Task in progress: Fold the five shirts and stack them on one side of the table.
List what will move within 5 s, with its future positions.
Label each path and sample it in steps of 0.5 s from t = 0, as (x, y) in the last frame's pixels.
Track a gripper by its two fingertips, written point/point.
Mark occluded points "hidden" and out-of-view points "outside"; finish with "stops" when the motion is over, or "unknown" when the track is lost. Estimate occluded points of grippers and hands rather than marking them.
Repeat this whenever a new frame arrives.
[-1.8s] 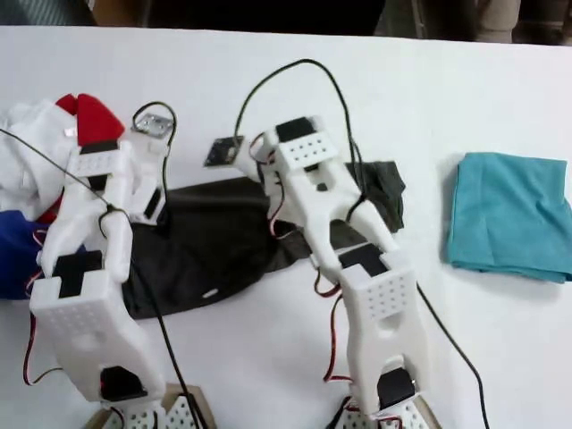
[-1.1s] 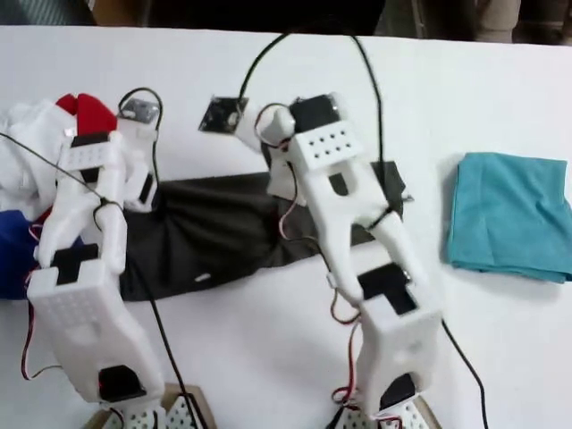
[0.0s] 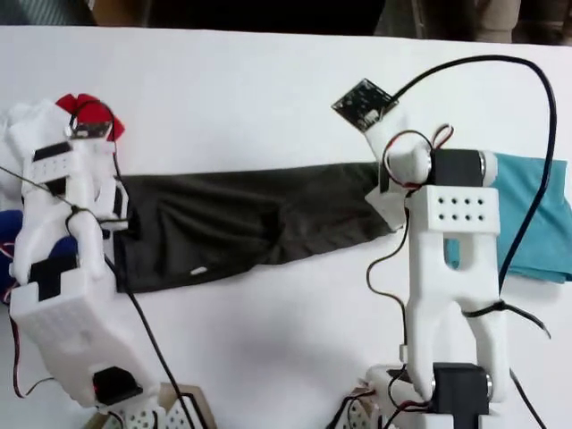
dark olive shirt: (244, 223) (244, 223) (244, 223) (235, 218) (255, 210) (291, 210) (307, 209) stops
left gripper: (136, 236)/(114, 236) (137, 237)/(114, 238) (127, 231)/(120, 231) (117, 209)/(110, 209) (164, 183)/(158, 181) (272, 197)/(266, 192) (323, 201)/(317, 196) (338, 198)/(330, 190) (298, 188)/(285, 181) (257, 178)/(240, 171) (217, 168)/(196, 161)
right gripper: (387, 214)/(399, 204) (387, 214)/(399, 204) (387, 214)/(399, 204) (397, 219)/(409, 210) (442, 257)/(456, 251) (476, 336)/(490, 338) (474, 356)/(488, 357) (474, 356)/(488, 357) (449, 322)/(464, 320) (425, 289)/(440, 283) (400, 256)/(416, 246)

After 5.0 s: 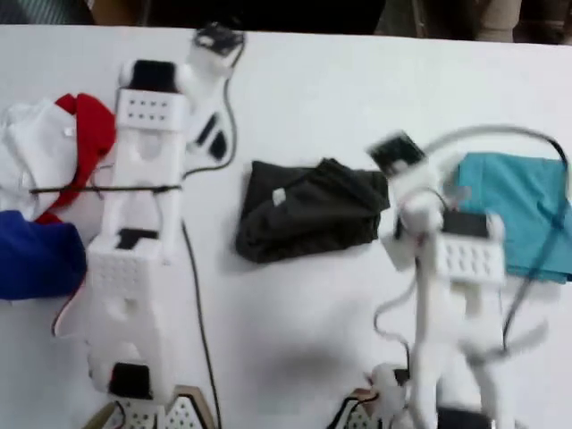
dark olive shirt: (309, 210) (309, 210) (309, 210) (309, 210) (309, 210) (311, 211) (314, 213) (316, 214) (317, 218) (317, 224) (317, 226)
left gripper: (217, 168)/(196, 161) (164, 210)/(145, 206) (143, 230)/(125, 227) (145, 235)/(128, 232) (148, 240)/(130, 238) (148, 242)/(130, 240) (148, 242)/(130, 240) (148, 242)/(130, 240) (148, 242)/(130, 240) (142, 243)/(124, 241) (119, 250)/(100, 250)
right gripper: (400, 256)/(416, 246) (349, 211)/(366, 200) (330, 194)/(345, 184) (331, 195)/(343, 187) (333, 196)/(340, 191) (354, 220)/(361, 216) (376, 231)/(383, 227) (334, 220)/(346, 213) (299, 234)/(312, 226) (291, 244)/(305, 235) (289, 226)/(304, 214)

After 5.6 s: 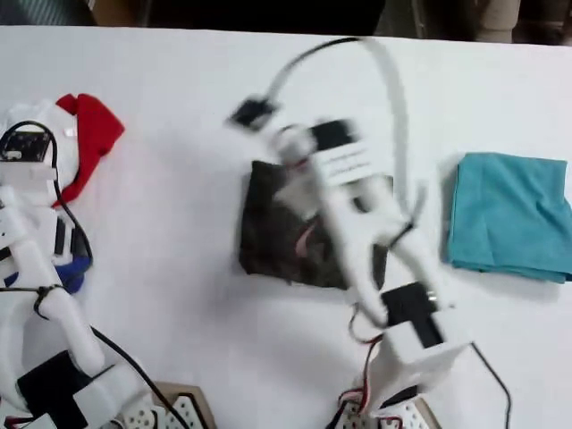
dark olive shirt: (316, 227) (316, 227) (316, 227) (318, 221) (320, 214) (320, 216) (319, 217) (319, 217) (319, 217) (318, 221) (323, 226)
left gripper: (84, 262)/(65, 265) (84, 262)/(65, 265) (89, 269)/(70, 271) (92, 269)/(73, 271) (95, 266)/(76, 269) (117, 269)/(99, 269) (139, 272)/(121, 269) (145, 273)/(127, 270) stops
right gripper: (294, 208)/(310, 197) (351, 189)/(368, 177) (374, 185)/(387, 176) (378, 171)/(387, 165) (378, 154)/(384, 149) (348, 161)/(359, 154) (318, 168)/(333, 158) (310, 178)/(325, 168) (308, 189)/(322, 179) (307, 198)/(315, 192) (314, 204)/(320, 201)

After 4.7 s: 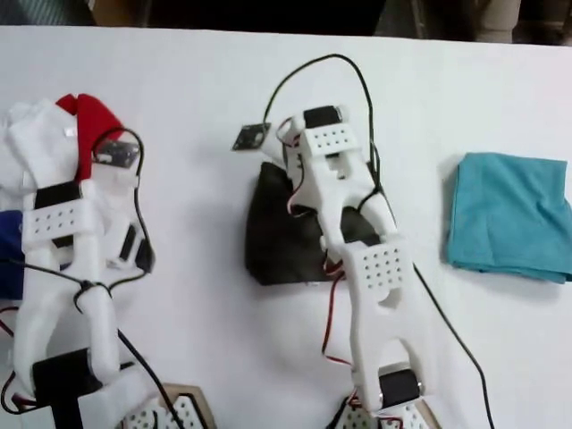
dark olive shirt: (317, 223) (326, 227) (333, 227) (332, 227) (332, 227) (358, 225) (385, 223) (416, 220) (452, 215) (485, 202) (503, 204)
right gripper: (306, 202)/(312, 198) (319, 206)/(325, 202) (335, 200)/(342, 197) (324, 198)/(341, 189) (328, 199)/(335, 196) (363, 191)/(370, 188) (398, 184)/(405, 181) (436, 179)/(442, 177) (479, 180)/(485, 178) (511, 173)/(518, 170) (545, 181)/(551, 178)

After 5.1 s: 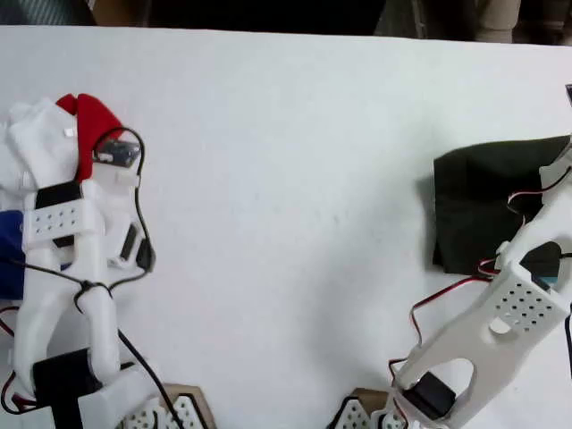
blue printed shirt: (38, 256) (38, 256) (38, 256) (38, 256) (38, 256) (38, 256) (38, 256) (40, 255) (42, 254) (61, 235) (101, 216)
left gripper: (146, 273)/(128, 270) (146, 273)/(128, 270) (146, 273)/(128, 270) (146, 273)/(128, 270) (146, 273)/(128, 270) (142, 261)/(124, 258) (123, 256)/(107, 255) (81, 262)/(70, 264) (40, 267)/(33, 273) (83, 222)/(76, 225) (173, 179)/(165, 177)
right gripper: (551, 183)/(558, 181) (559, 183)/(566, 181) (564, 183)/(570, 181) outside outside outside outside outside (357, 283)/(369, 273) (372, 282)/(384, 273) (389, 283)/(402, 278)

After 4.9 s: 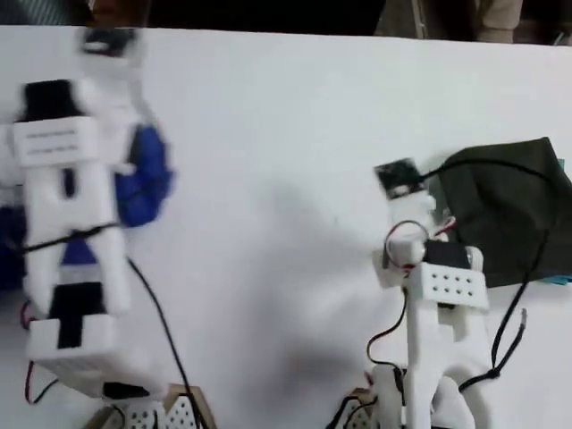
blue printed shirt: (79, 216) (198, 229) (214, 235) (223, 240) (222, 240) (222, 240) (225, 236) (258, 214) (286, 195) (285, 198) (287, 213)
white shirt: (34, 161) (35, 180) (35, 181) stops
left gripper: (134, 176)/(126, 176) (285, 219)/(280, 213) (172, 197)/(156, 196) (66, 242)/(50, 248) outside outside outside outside (46, 287)/(29, 297) (55, 276)/(37, 283) (60, 273)/(41, 279)
right gripper: (386, 281)/(399, 274) (385, 301)/(399, 298) (372, 297)/(386, 291) (325, 277)/(339, 266) (221, 254)/(232, 236) (151, 259)/(159, 244) (157, 232)/(163, 223) (243, 177)/(248, 171) (289, 137)/(295, 132) (253, 150)/(260, 144) (262, 184)/(268, 178)

